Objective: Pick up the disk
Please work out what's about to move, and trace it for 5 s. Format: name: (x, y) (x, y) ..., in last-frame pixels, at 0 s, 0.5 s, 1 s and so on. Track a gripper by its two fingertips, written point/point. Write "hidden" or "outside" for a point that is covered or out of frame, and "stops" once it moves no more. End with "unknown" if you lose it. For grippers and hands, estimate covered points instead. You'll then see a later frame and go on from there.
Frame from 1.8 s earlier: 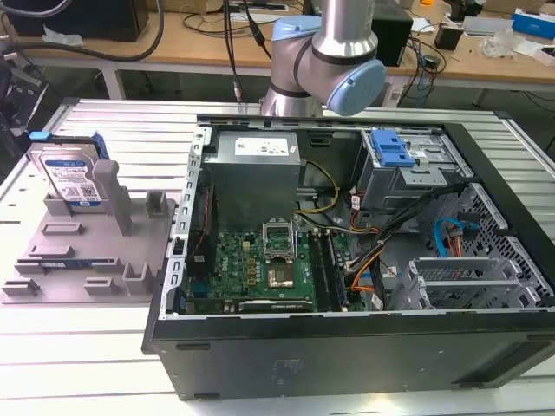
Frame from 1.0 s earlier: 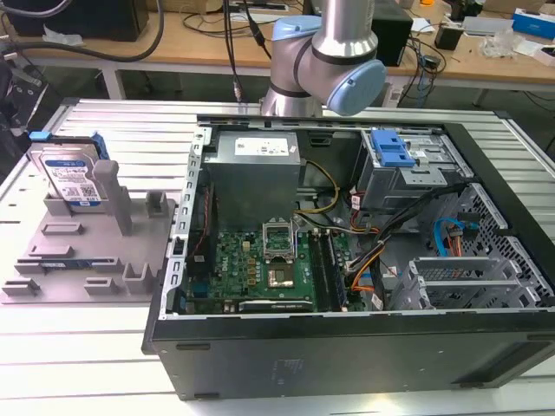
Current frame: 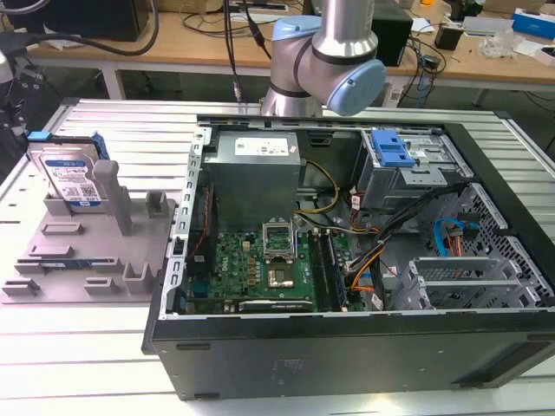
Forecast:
black robot gripper: (19, 160)/(30, 149) (17, 159)/(31, 149) (16, 158)/(31, 150) (14, 157)/(31, 149) (13, 155)/(32, 148) (11, 153)/(33, 147) (10, 151)/(33, 146) stops

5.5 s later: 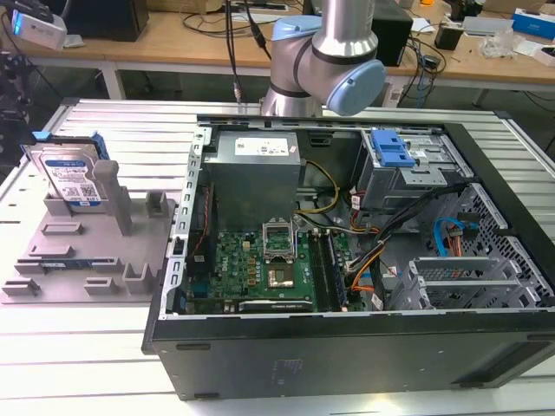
black robot gripper: (10, 146)/(33, 140) (12, 145)/(33, 137) (14, 145)/(32, 134) (15, 144)/(32, 131) (16, 143)/(32, 128) (16, 139)/(33, 124) (16, 135)/(35, 120) (18, 136)/(37, 122) (22, 139)/(39, 124) (27, 143)/(43, 128) (30, 148)/(45, 133)

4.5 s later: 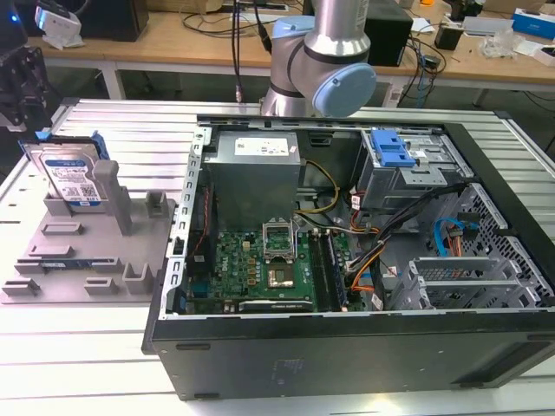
black robot gripper: (27, 143)/(43, 128) (30, 148)/(45, 133) (33, 152)/(48, 137) (36, 156)/(50, 140) (38, 159)/(52, 143) (39, 161)/(52, 145) (40, 162)/(53, 147) (40, 164)/(54, 149) (42, 165)/(53, 151) stops

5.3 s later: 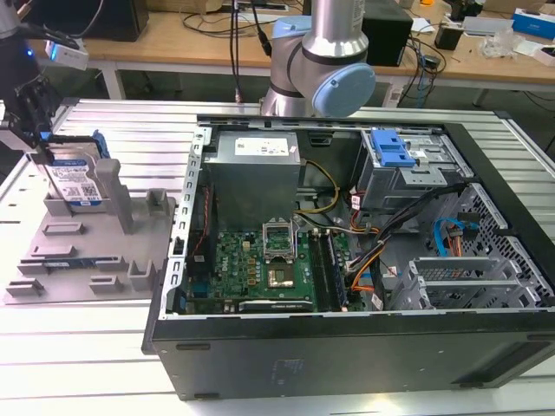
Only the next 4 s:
hard disk in blue caddy: (74, 171) (70, 164) (66, 158) (62, 151) (57, 142) (49, 122) (40, 102) (32, 83) (23, 63)
black robot gripper: (45, 165)/(50, 155) (40, 157)/(46, 147) (36, 149)/(41, 139) (31, 141)/(37, 131) (27, 134)/(33, 125) outside outside outside outside

